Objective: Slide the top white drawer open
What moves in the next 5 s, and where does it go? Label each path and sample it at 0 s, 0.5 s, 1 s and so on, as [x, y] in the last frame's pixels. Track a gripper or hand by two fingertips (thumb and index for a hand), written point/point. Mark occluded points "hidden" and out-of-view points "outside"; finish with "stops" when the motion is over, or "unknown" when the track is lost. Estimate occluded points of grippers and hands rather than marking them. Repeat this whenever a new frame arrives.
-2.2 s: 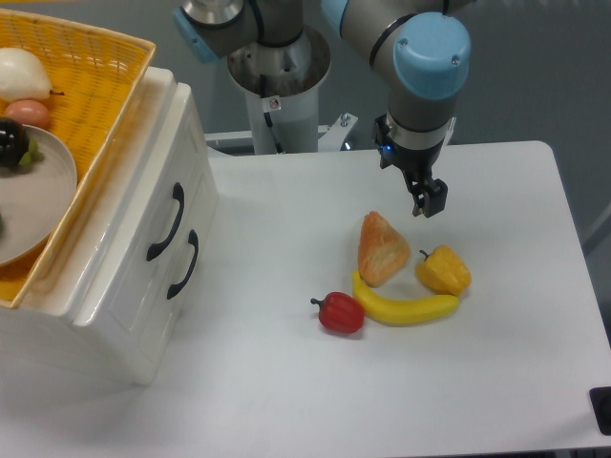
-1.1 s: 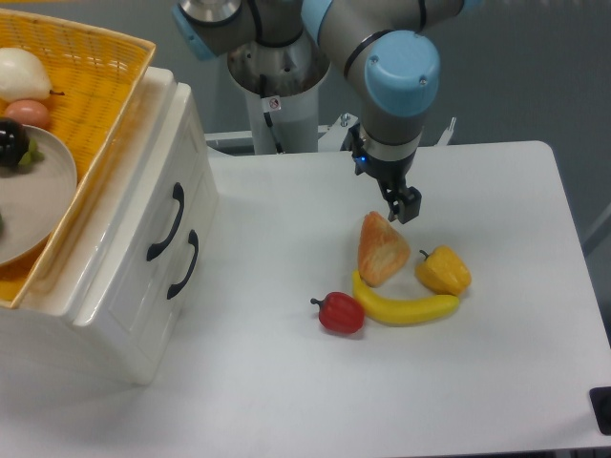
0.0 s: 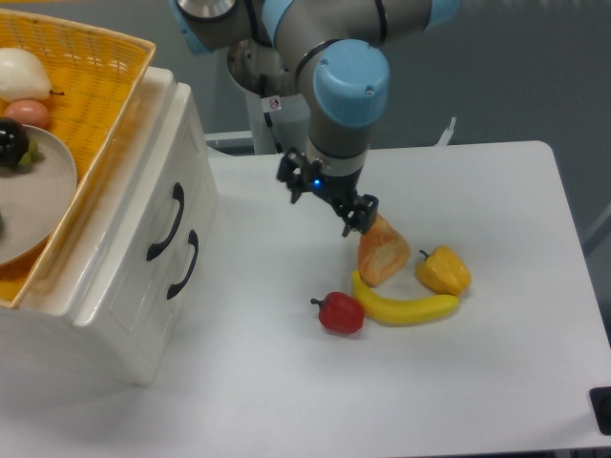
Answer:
gripper: [345, 230]/[298, 200] [294, 236]/[241, 213] [261, 237]/[205, 219] [251, 239]/[194, 225] [241, 236]/[184, 222] [231, 238]/[175, 222] [231, 239]/[176, 221] stops

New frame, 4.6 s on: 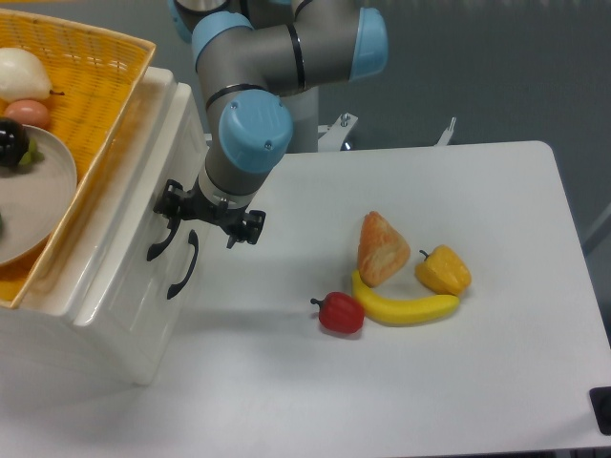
white drawer with black handle: [145, 216] [145, 216] [149, 217] [152, 218] [156, 219] [161, 221] [169, 224] [174, 226] [181, 228] [187, 229] [196, 232]
human hand: outside outside outside outside outside outside [132, 405]/[160, 373] [129, 375]/[157, 359] [135, 376]/[161, 345] stops
gripper: [228, 242]/[174, 224] [228, 242]/[175, 224] [233, 243]/[179, 225] [237, 243]/[183, 226] [249, 243]/[195, 226] [261, 244]/[208, 225] [275, 248]/[222, 228] [286, 255]/[232, 236] [303, 257]/[250, 235] [319, 261]/[267, 238] [338, 268]/[286, 245]

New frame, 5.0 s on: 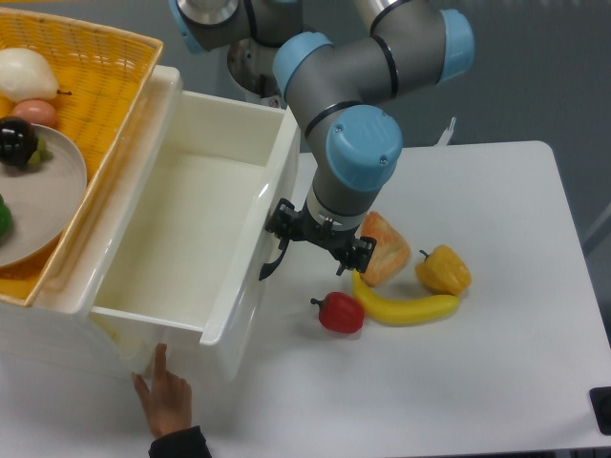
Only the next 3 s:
white drawer with black handle: [196, 232] [199, 233] [210, 237] [212, 237] [205, 235] [197, 232] [195, 232]
gripper: [338, 268]/[286, 245] [345, 272]/[292, 249] [362, 275]/[309, 253] [365, 275]/[312, 254] [353, 272]/[299, 251] [330, 262]/[277, 240] [337, 257]/[283, 235]

